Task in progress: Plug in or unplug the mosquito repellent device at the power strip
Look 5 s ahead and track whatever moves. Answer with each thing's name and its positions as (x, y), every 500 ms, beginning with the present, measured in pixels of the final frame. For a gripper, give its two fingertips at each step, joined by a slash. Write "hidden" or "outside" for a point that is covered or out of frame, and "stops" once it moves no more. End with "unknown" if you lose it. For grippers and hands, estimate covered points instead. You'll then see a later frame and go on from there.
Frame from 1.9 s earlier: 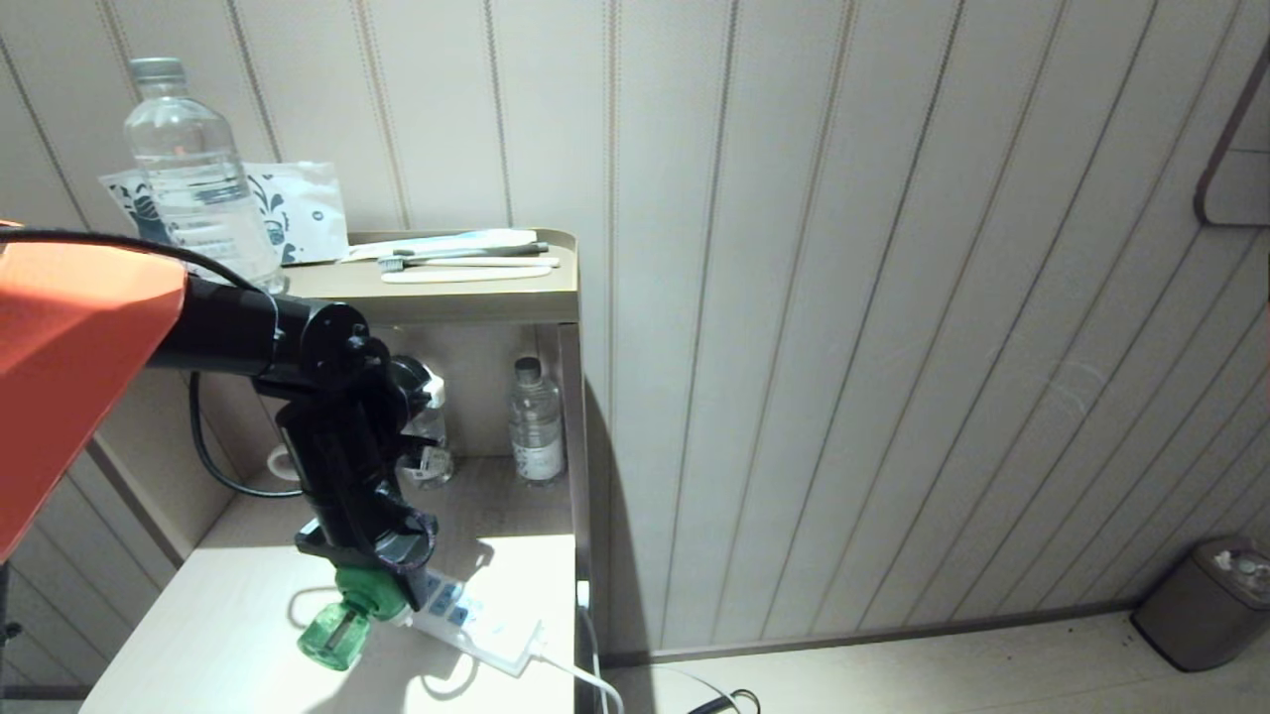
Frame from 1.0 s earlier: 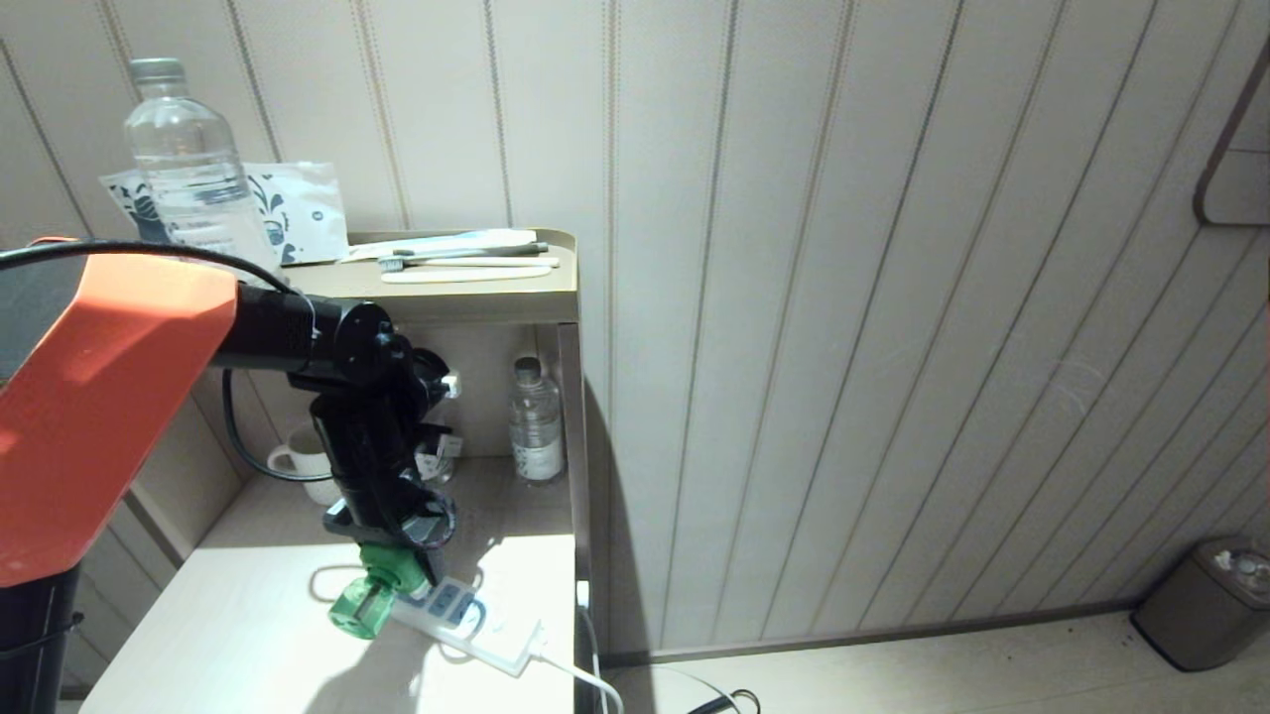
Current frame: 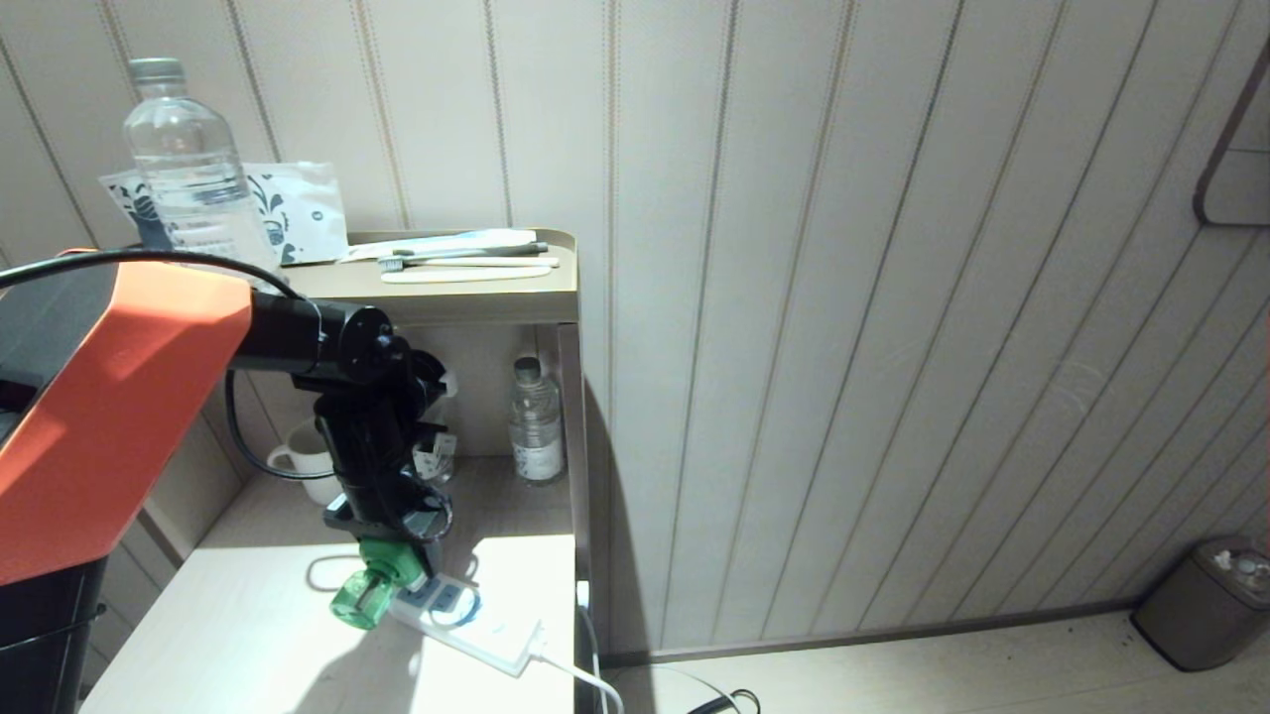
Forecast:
robot's left gripper: (393, 557)/(438, 566) (394, 558)/(439, 567) (394, 556)/(439, 565) (396, 552)/(443, 558) (393, 552)/(439, 558) (387, 572)/(434, 580) (389, 590)/(437, 599) (391, 595)/(438, 604) (388, 581)/(434, 592) (389, 580)/(435, 590) (401, 573)/(448, 577)

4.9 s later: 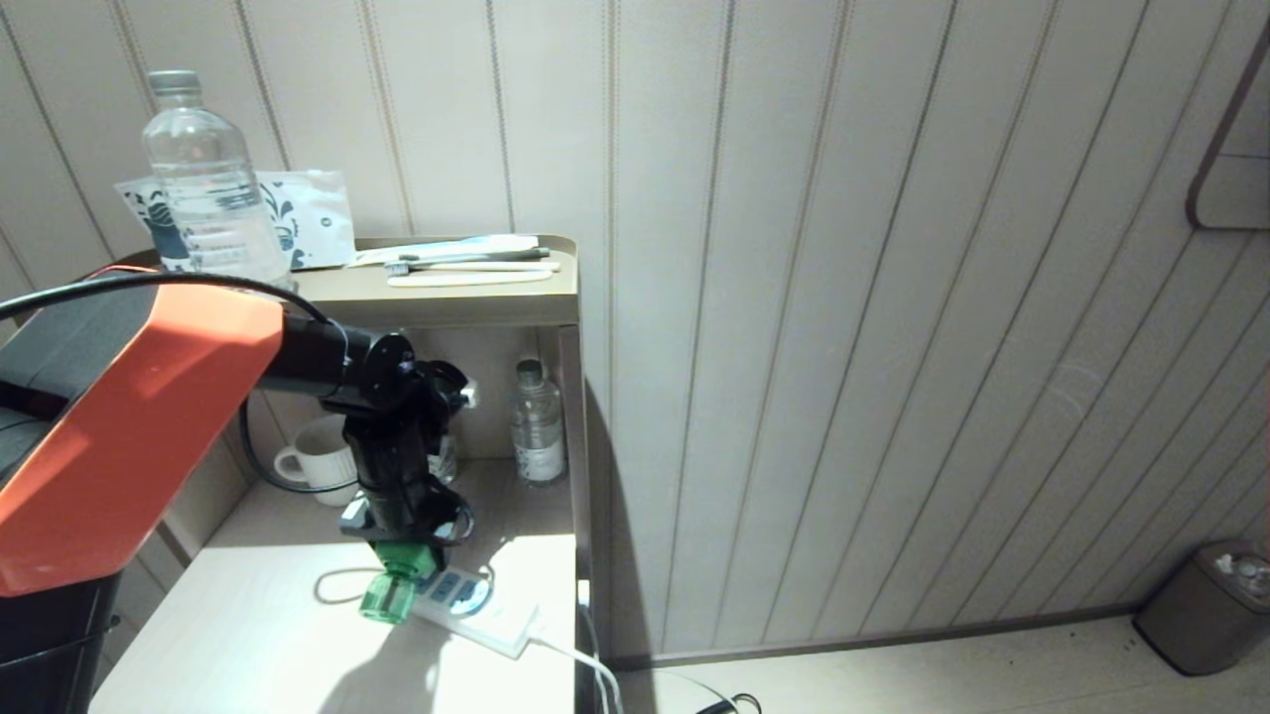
white power strip: (460, 609) (464, 599) (464, 599) (463, 595) (464, 586) stops
robot's left gripper: (398, 575)/(445, 580) (400, 579)/(447, 582) (396, 584)/(443, 586) (391, 578)/(458, 580) (377, 572)/(456, 573) (371, 566)/(455, 566) (378, 547)/(465, 545) (377, 541)/(465, 539) (370, 552)/(464, 551) (348, 530)/(448, 529) (306, 564)/(407, 584)

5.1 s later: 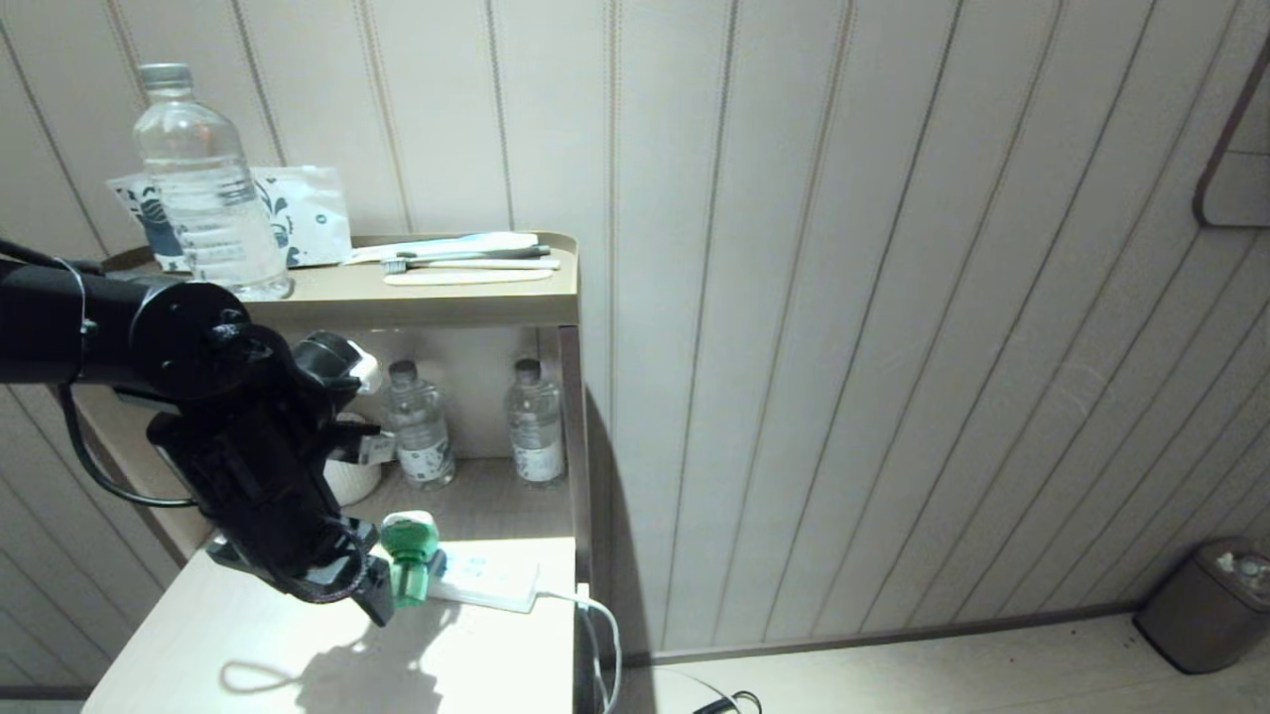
robot's left gripper: (300, 575)/(398, 603) (284, 573)/(386, 592) (308, 496)/(404, 510) (341, 510)/(431, 524) (353, 505)/(440, 522) (380, 507)/(462, 522) (385, 517)/(469, 522) (388, 524)/(472, 524) (398, 509)/(480, 507) (389, 512)/(469, 511) (386, 515)/(468, 515)

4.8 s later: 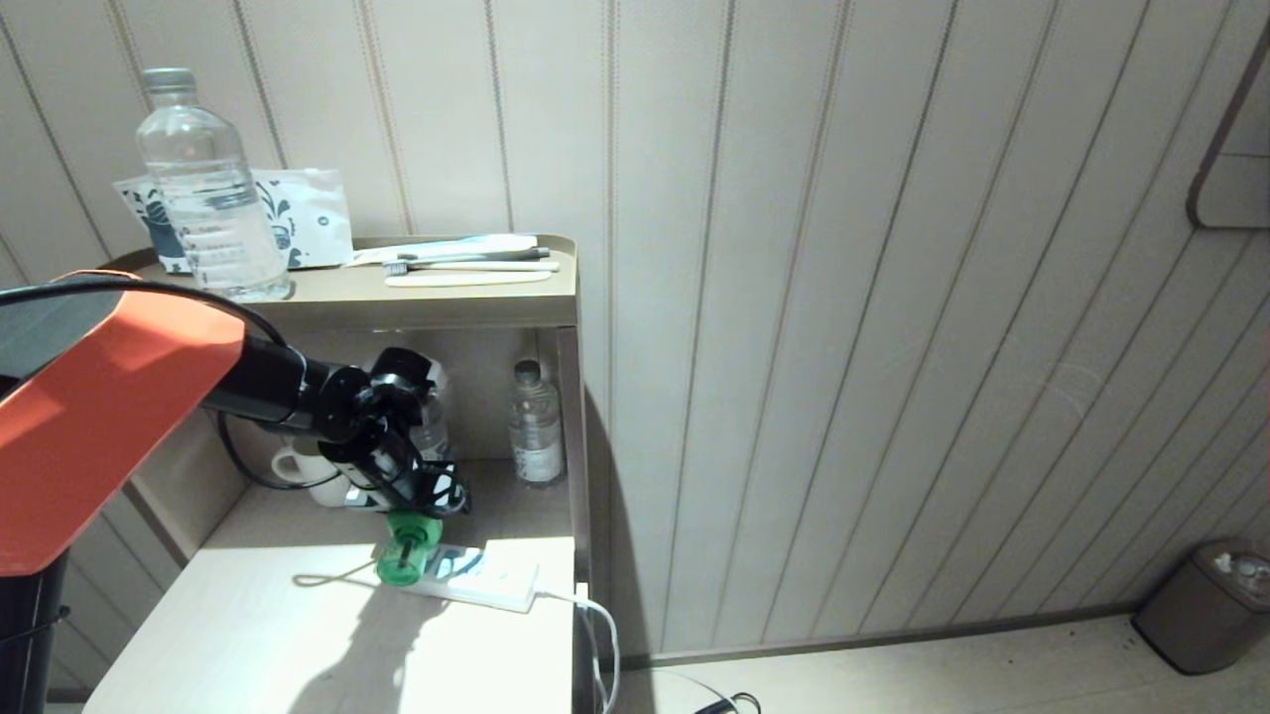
robot's left gripper: (389, 517)/(469, 517) (381, 513)/(465, 513) (383, 501)/(468, 502) (358, 532)/(446, 545) (303, 587)/(400, 613) (245, 644)/(353, 685) (161, 655)/(223, 677) (91, 654)/(94, 654) outside outside outside

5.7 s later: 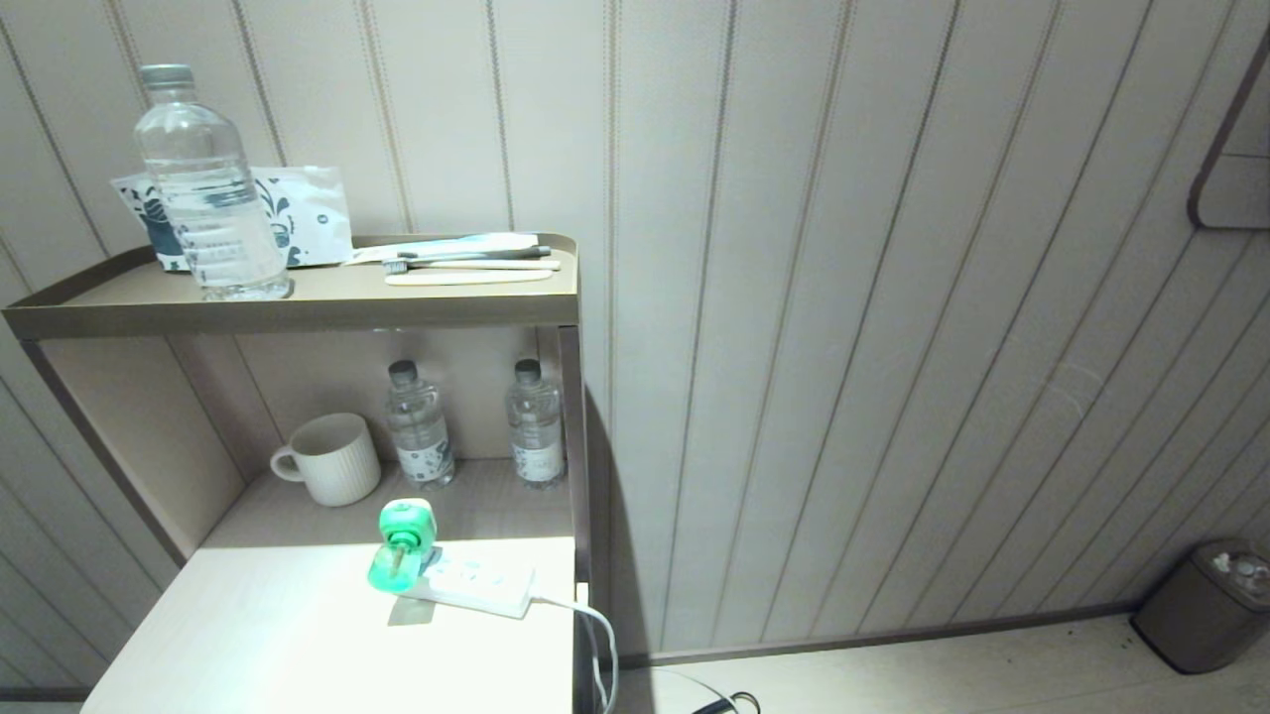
robot's left gripper: outside outside outside outside (86, 623)/(88, 623) (252, 664)/(286, 664) (270, 616)/(361, 608) (324, 583)/(426, 575) (368, 553)/(465, 545) (370, 534)/(464, 523) (382, 526)/(472, 516)

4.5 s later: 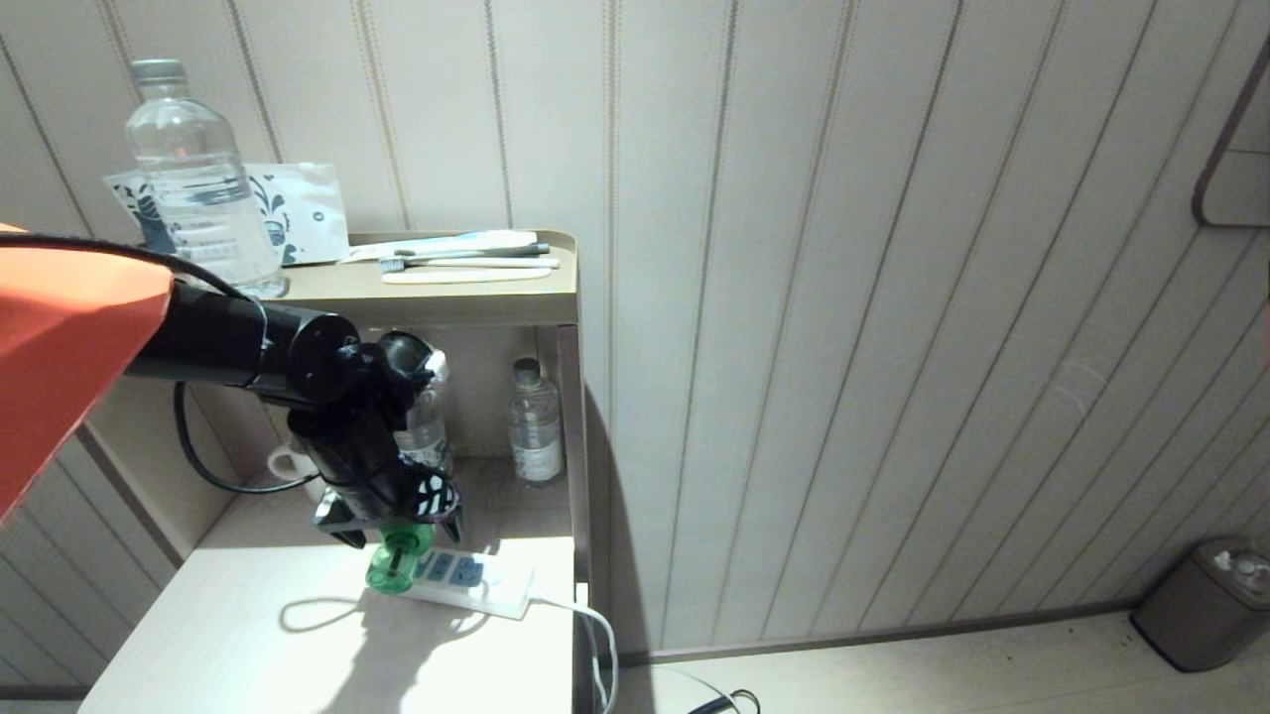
robot's left gripper: (370, 535)/(464, 524) (381, 526)/(472, 516) (382, 532)/(471, 522) (402, 530)/(450, 524) (402, 531)/(449, 525) (398, 532)/(446, 526) (397, 531)/(445, 525) (400, 532)/(448, 527) (405, 535)/(453, 529) stops
robot's right gripper: outside outside outside outside outside outside (1024, 530)/(1027, 528) (778, 614)/(780, 611) (647, 618)/(649, 616) (594, 581)/(596, 579) (535, 589)/(537, 587)

